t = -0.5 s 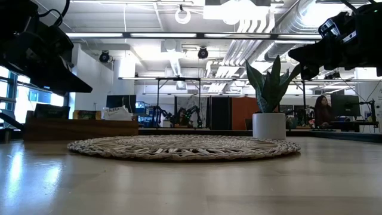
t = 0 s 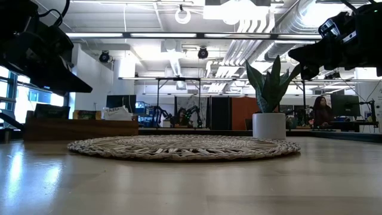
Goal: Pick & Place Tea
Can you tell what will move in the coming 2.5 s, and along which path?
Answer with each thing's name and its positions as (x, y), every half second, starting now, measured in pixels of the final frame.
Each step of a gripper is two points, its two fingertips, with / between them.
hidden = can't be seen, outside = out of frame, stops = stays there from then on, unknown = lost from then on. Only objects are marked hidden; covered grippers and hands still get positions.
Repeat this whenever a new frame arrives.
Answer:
robot's left gripper: (90, 91)/(90, 91) (92, 57)/(92, 57) (94, 49)/(94, 49) stops

